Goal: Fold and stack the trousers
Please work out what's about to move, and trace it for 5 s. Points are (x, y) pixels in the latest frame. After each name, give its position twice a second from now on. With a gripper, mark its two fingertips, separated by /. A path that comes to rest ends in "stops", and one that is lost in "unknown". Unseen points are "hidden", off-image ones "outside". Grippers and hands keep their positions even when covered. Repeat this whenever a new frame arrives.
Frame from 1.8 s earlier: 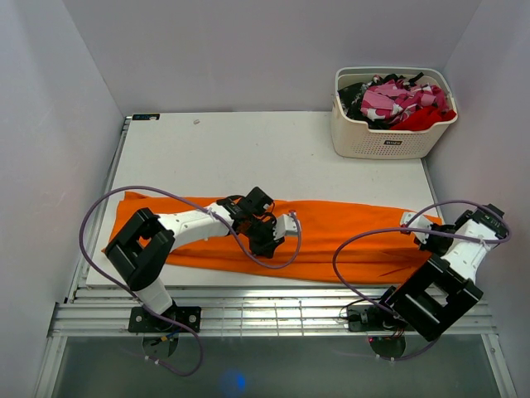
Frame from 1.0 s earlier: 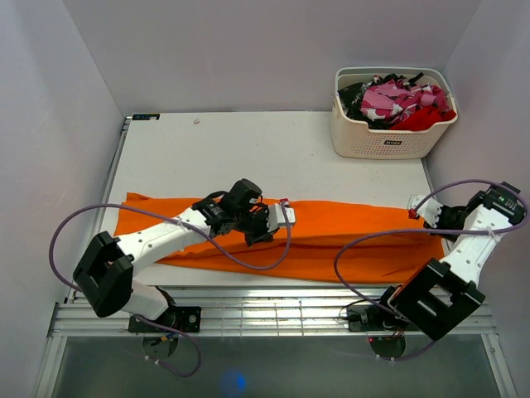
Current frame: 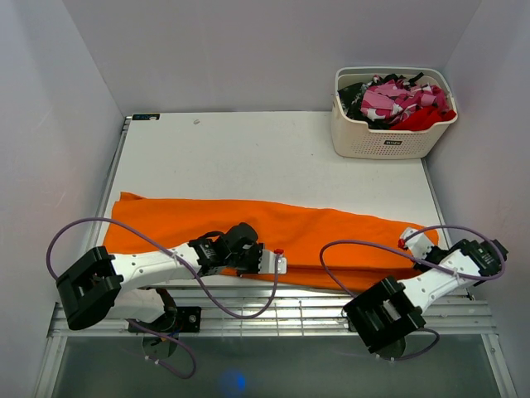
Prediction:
orange trousers: (275, 242) (277, 242) (279, 225) (280, 209) (282, 212) (299, 213) (297, 213) (297, 213) (297, 213) (296, 211) (295, 207)
robot's left gripper: (261, 263)/(261, 263) (262, 265)/(262, 265) (273, 249)/(273, 249) (273, 230)/(273, 230) (265, 237)/(265, 237) (196, 194)/(209, 211) (119, 188)/(131, 188) (130, 188)/(137, 185) (142, 194)/(145, 193) (141, 181)/(141, 181) (145, 167)/(145, 167)
robot's right gripper: (428, 271)/(428, 271) (415, 290)/(415, 290) (424, 256)/(424, 256) (434, 218)/(434, 218) (421, 251)/(421, 251) (438, 253)/(445, 228) (399, 223)/(406, 196) (363, 236)/(372, 219) (359, 244)/(366, 230) (360, 248)/(366, 235) (362, 249)/(368, 238)

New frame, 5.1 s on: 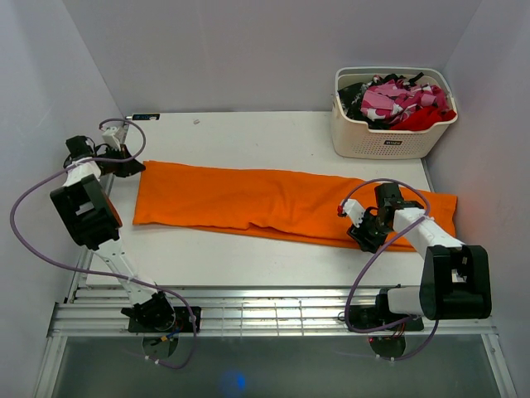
robot's left gripper: (144, 166)/(144, 166) (139, 165)/(145, 165) (147, 171)/(154, 171) (152, 169)/(152, 169) (151, 162)/(151, 162) (150, 152)/(151, 152) (151, 157)/(153, 157) (150, 157)/(150, 157) (147, 158)/(153, 159) (154, 161)/(154, 161) (155, 154)/(155, 154)

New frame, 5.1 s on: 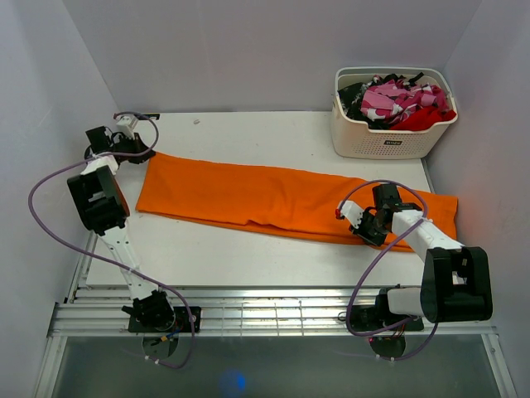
robot's left gripper: (155, 152)/(155, 152) (148, 154)/(161, 155) (130, 191)/(146, 185) (145, 210)/(155, 196) (144, 212)/(154, 197) (138, 213)/(148, 197) stops
robot's right gripper: (368, 242)/(369, 240) (366, 239)/(370, 232) (330, 237)/(332, 230) (305, 239)/(307, 232) (306, 233)/(307, 231) (312, 233)/(313, 233) (315, 236)/(315, 236) stops

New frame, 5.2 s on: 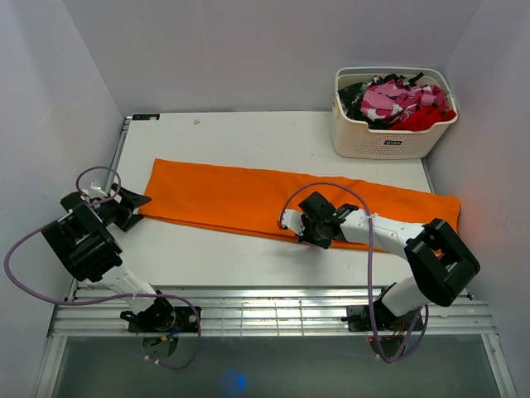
orange trousers: (298, 207) (298, 207) (296, 207) (277, 208) (267, 208) (268, 208) (269, 209) (270, 210) (270, 210) (273, 209) (283, 208)
robot's left gripper: (141, 214)/(149, 198) (117, 192)/(133, 187) (146, 200)/(154, 199) (118, 209)/(118, 209) (117, 210)/(117, 210) (117, 210)/(117, 210) (117, 210)/(117, 210) (117, 210)/(122, 209) (114, 213)/(131, 207) (123, 212)/(123, 212) (164, 166)/(164, 166)
robot's right gripper: (317, 241)/(317, 240) (308, 235)/(313, 221) (358, 223)/(368, 213) (404, 228)/(412, 225) (416, 240)/(428, 240) (412, 243)/(418, 243) (423, 238)/(423, 238) (420, 239)/(435, 240) (395, 218)/(417, 214) (385, 220)/(403, 217) (385, 223)/(403, 219)

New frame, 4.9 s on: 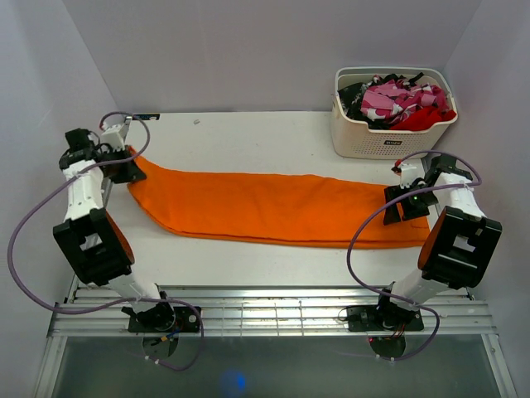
orange trousers: (278, 208) (303, 208) (307, 209) (309, 209) (312, 209) (314, 210) (314, 210) (314, 210) (314, 210) (314, 209) (319, 210)
robot's left gripper: (145, 176)/(145, 176) (228, 174)/(228, 174) (257, 199)/(257, 199) (263, 201)/(263, 201) (280, 201)/(280, 201) (280, 214)/(296, 215) (226, 165)/(245, 162) (183, 195)/(200, 189) (184, 196)/(200, 190) (183, 197)/(200, 190) (185, 203)/(201, 195)
robot's right gripper: (385, 223)/(402, 219) (401, 213)/(420, 210) (403, 216)/(422, 213) (400, 227)/(416, 226) (395, 236)/(410, 236) (394, 236)/(410, 235) (380, 214)/(396, 210) (308, 196)/(320, 195) (293, 204)/(305, 205) (296, 202)/(296, 202) (306, 204)/(306, 204)

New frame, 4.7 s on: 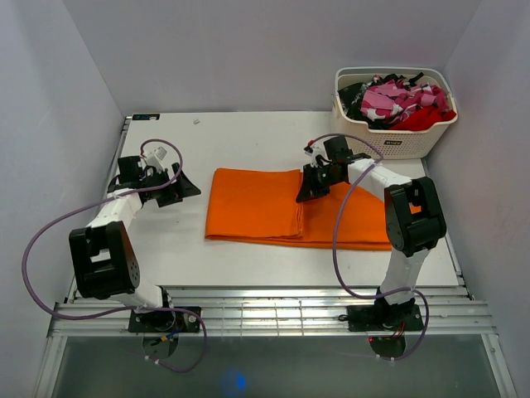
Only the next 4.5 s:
orange trousers: (314, 209) (321, 211) (321, 211) (312, 210) (286, 210) stops
robot's left gripper: (183, 198)/(200, 191) (189, 208)/(205, 200) (217, 206)/(223, 202) (214, 207)/(214, 207) (183, 204)/(183, 204) (181, 213)/(186, 209) stops
robot's right gripper: (298, 200)/(298, 200) (307, 207)/(307, 207) (307, 208)/(307, 208) (300, 207)/(312, 205) (328, 189)/(346, 186) (288, 194)/(300, 193) (266, 209)/(278, 209) (268, 207)/(268, 207) (277, 203)/(277, 203) (278, 211)/(280, 211)

